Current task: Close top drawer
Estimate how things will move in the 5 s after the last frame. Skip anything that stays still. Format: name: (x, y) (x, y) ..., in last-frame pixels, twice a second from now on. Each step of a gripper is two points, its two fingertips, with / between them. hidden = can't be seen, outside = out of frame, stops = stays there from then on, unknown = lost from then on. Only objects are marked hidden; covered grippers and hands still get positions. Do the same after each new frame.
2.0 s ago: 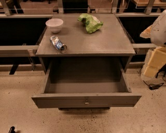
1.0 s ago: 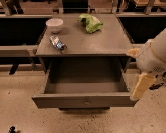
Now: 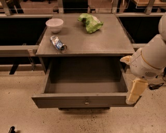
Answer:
robot gripper with yellow fingers: (120, 60)/(129, 103) (110, 80)/(113, 99) (109, 90)/(109, 92) (109, 91)/(110, 93) (109, 97)/(110, 99) (108, 106)/(109, 108) (108, 114)/(109, 117) (106, 115)/(107, 118) (103, 115)/(104, 118) (101, 115)/(102, 118) (99, 114)/(100, 116)

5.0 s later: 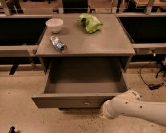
grey top drawer: (86, 84) (86, 84) (86, 83) (86, 79) (86, 79) (86, 78) (86, 77) (86, 72) (86, 70) (85, 68) (85, 68)
robot gripper with yellow fingers: (99, 114)/(100, 116) (99, 112)/(100, 117) (99, 108)/(101, 125) (100, 102)/(103, 132) (99, 105)/(102, 125) (99, 109)/(100, 118) (99, 112)/(100, 114) (95, 110)/(96, 112) (92, 108)/(93, 110) (92, 105)/(93, 107) (93, 103)/(94, 105)

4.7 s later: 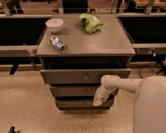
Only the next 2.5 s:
robot gripper with yellow fingers: (93, 104)/(94, 105) (93, 103)/(94, 105) (93, 100)/(94, 101) (94, 95)/(95, 96) (94, 90)/(95, 91) (94, 88)/(95, 89)

